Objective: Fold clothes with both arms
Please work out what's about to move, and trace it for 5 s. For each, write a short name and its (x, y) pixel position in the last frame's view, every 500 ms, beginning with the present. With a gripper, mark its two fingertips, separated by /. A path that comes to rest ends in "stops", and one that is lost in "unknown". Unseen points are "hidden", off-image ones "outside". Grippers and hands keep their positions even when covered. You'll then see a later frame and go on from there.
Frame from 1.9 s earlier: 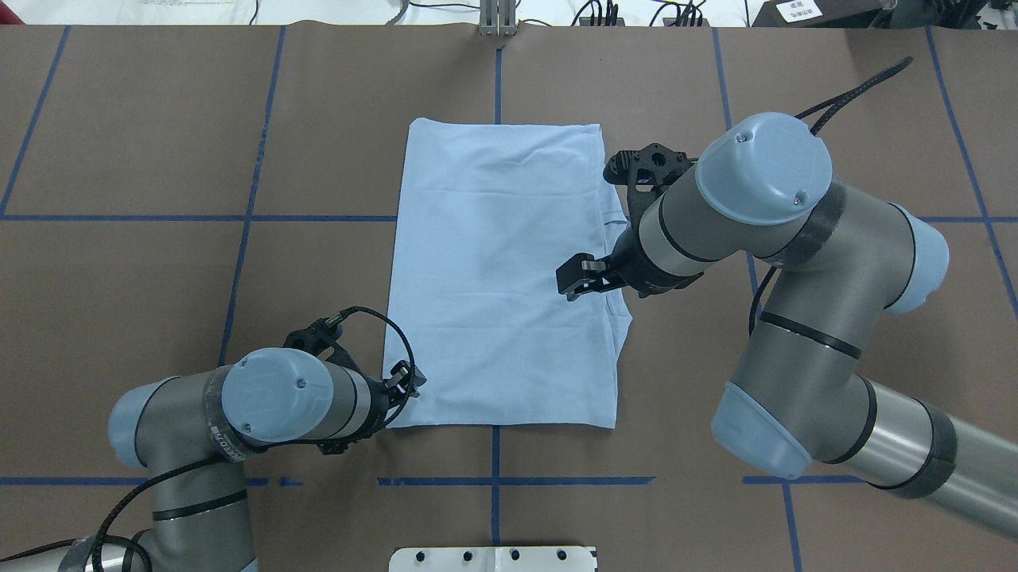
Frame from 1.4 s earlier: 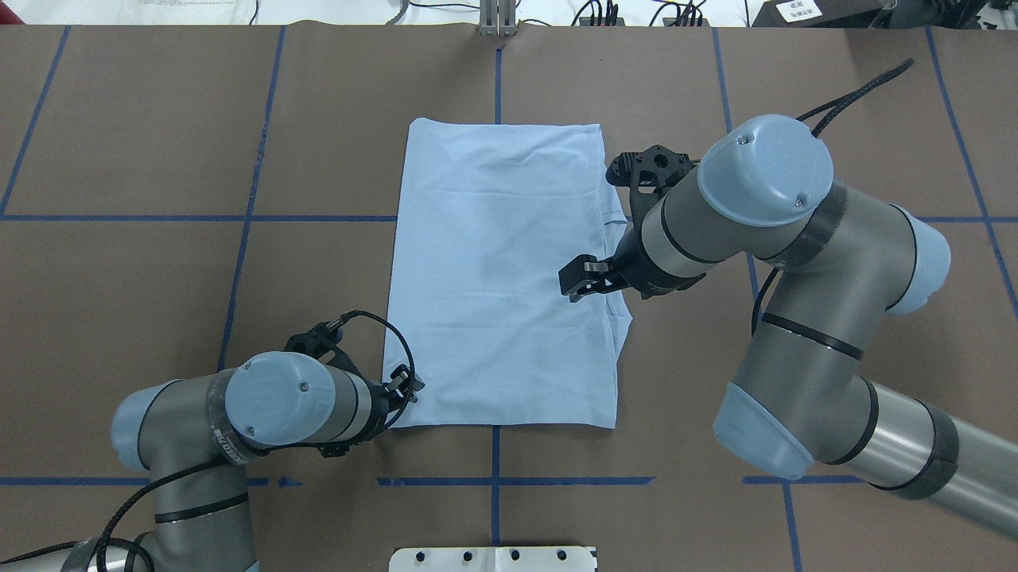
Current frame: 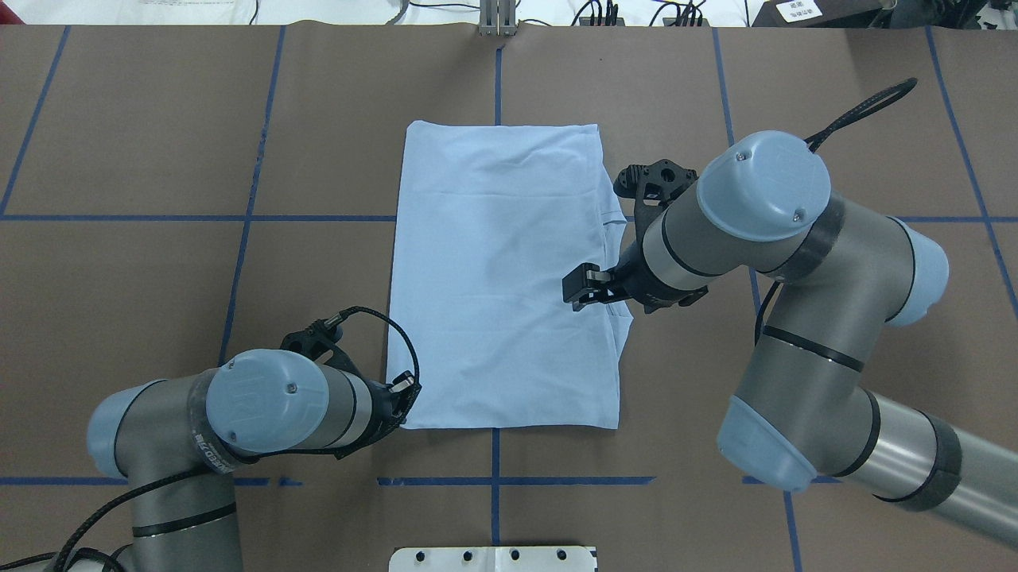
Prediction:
light blue shirt: (506, 280) (505, 282) (504, 284) (504, 284) (504, 284) (504, 284) (504, 284) (504, 284) (502, 285) (498, 299) (484, 343)
robot's left gripper: (400, 417)/(401, 416) (406, 419)/(408, 418) (408, 419)/(409, 418) (410, 419)/(411, 418) (411, 418)/(412, 417) (412, 418)/(413, 417) (411, 418)/(413, 417) (411, 418)/(412, 417) (412, 418)/(413, 417) (412, 442)/(413, 441) (410, 512)/(412, 511)
robot's right gripper: (576, 304)/(641, 306) (556, 361)/(619, 378) (567, 398)/(628, 417) (573, 417)/(632, 438) (570, 418)/(629, 439) (577, 407)/(634, 429) (573, 406)/(630, 428) (581, 410)/(599, 417) (581, 398)/(585, 399) (578, 401)/(581, 402) (592, 450)/(596, 451)

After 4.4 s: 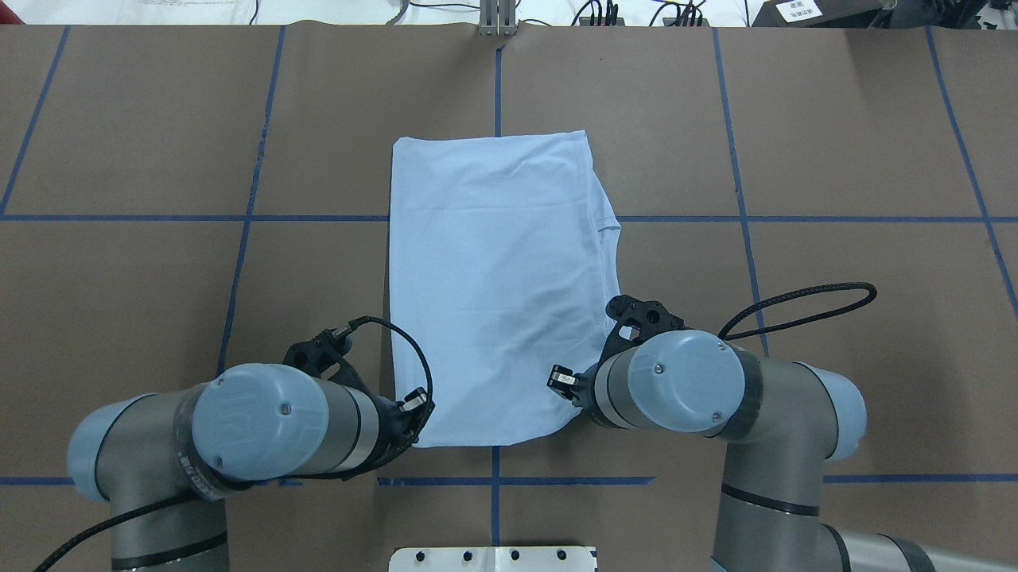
light blue shirt: (499, 292) (485, 345) (481, 324) (478, 302) (476, 283) (474, 270) stops
robot's left gripper: (411, 435)/(412, 434) (411, 513)/(413, 512) (399, 453)/(400, 452) (374, 352)/(375, 351) (377, 263)/(378, 262) (336, 183)/(358, 170) (297, 164)/(351, 140) (146, 92)/(211, 89) outside outside outside
robot's right gripper: (577, 398)/(581, 400) (591, 445)/(595, 447) (573, 419)/(577, 420) (548, 296)/(552, 298) (525, 214)/(528, 216) (536, 174)/(552, 182) (529, 133)/(581, 155) (655, 98)/(712, 101) (913, 101)/(967, 92) outside outside

